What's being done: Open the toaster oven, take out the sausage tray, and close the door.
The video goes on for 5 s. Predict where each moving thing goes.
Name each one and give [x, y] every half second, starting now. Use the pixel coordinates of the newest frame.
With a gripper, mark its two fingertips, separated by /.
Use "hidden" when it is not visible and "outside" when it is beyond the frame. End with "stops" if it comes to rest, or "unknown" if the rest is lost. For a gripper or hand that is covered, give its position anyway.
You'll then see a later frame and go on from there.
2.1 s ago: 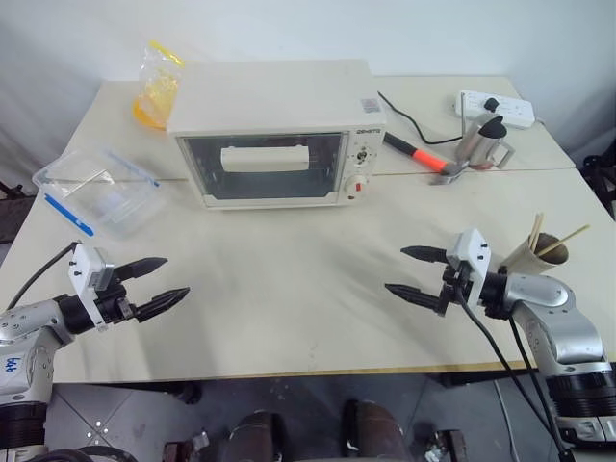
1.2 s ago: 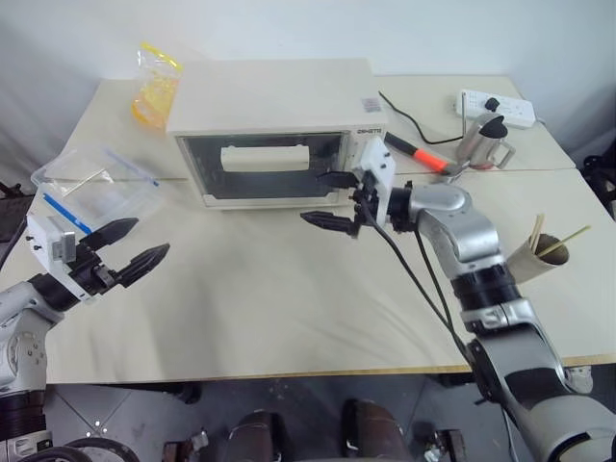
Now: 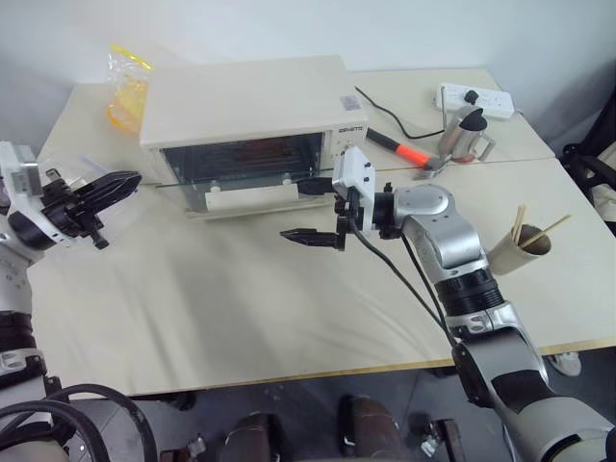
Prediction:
glass toaster oven door with white handle: [246, 195] [258, 209] [273, 222] [271, 236] [268, 243] [267, 245] [266, 245] [266, 246] [269, 246] [266, 245] [265, 243]
ridged metal baking tray: [246, 151] [256, 149] [266, 147] [263, 147] [259, 147] [255, 148] [254, 148] [255, 149] [258, 153] [256, 161] [257, 169]
left gripper: [139, 173]/[141, 178] [202, 182]/[205, 187] [222, 213]/[224, 217] [218, 218]/[222, 225] [197, 211]/[212, 223] [146, 202]/[191, 222] [141, 204]/[185, 220] [154, 201]/[195, 217] [167, 184]/[205, 202] [175, 165]/[209, 187] [181, 160]/[212, 185]
right gripper: [292, 186]/[280, 233] [305, 204]/[289, 252] [369, 248]/[356, 285] [333, 211]/[324, 242] [284, 168]/[279, 195] [278, 147]/[276, 175] [280, 154]/[279, 169] [283, 161]/[282, 168] [287, 165]/[286, 171] [286, 172]/[285, 177] [287, 180]/[287, 185]

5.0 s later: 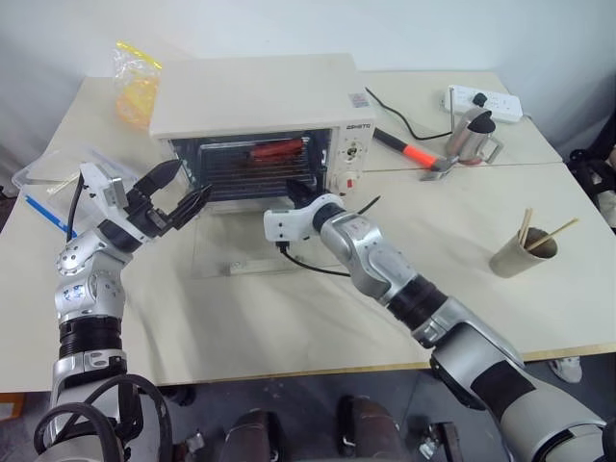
ridged metal baking tray: [257, 169] [258, 180] [261, 191] [262, 203] [261, 209] [247, 224] [244, 234] [245, 240] [246, 248] [242, 255] [213, 267]
red sausage: [276, 148] [279, 161] [281, 172] [280, 178] [277, 180] [263, 191] [259, 197] [269, 215] [288, 257] [283, 256] [246, 255]
left gripper: [181, 160]/[212, 185] [182, 160]/[213, 186] [182, 160]/[213, 186] [175, 168]/[203, 191] [165, 205]/[182, 217] [196, 236]/[191, 244] [202, 234]/[197, 244] [213, 248]/[209, 254] [218, 255]/[215, 261] [216, 265]/[214, 270] [192, 283]/[191, 289]
right gripper: [287, 180]/[287, 185] [289, 195]/[289, 200] [293, 207]/[293, 211] [298, 217]/[298, 221] [300, 219]/[301, 224] [293, 229]/[294, 234] [291, 235]/[292, 241] [291, 236]/[293, 253] [285, 222]/[293, 269] [295, 226]/[300, 270] [334, 243]/[338, 271]

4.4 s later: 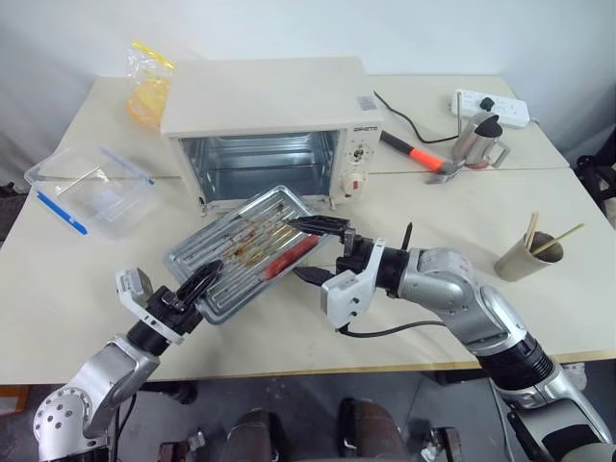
glass toaster oven door with white handle: [270, 240] [272, 240] [274, 240] [272, 242] [268, 233] [263, 197] [249, 172] [245, 170] [250, 169] [244, 168] [237, 169]
ridged metal baking tray: [247, 252] [219, 264] [191, 276] [144, 288] [103, 299] [86, 312] [135, 311] [213, 272] [267, 264] [294, 267] [288, 275]
red sausage: [291, 256] [253, 255] [216, 254] [169, 260] [118, 269] [103, 281] [153, 284] [237, 250] [300, 261] [332, 290] [324, 295]
left gripper: [221, 261]/[218, 267] [197, 280]/[195, 285] [172, 298]/[172, 304] [128, 316]/[130, 321] [91, 334]/[94, 340] [76, 348]/[79, 354] [121, 340]/[122, 346] [189, 282]/[186, 287] [237, 262]/[234, 266] [263, 260]/[260, 264] [258, 263]/[251, 268]
right gripper: [287, 222]/[293, 269] [326, 239]/[330, 270] [366, 256]/[368, 271] [355, 268]/[356, 272] [340, 268]/[341, 270] [318, 216]/[319, 219] [312, 172]/[315, 182] [340, 201]/[347, 241] [364, 204]/[370, 254] [396, 217]/[398, 266] [398, 215]/[399, 263]

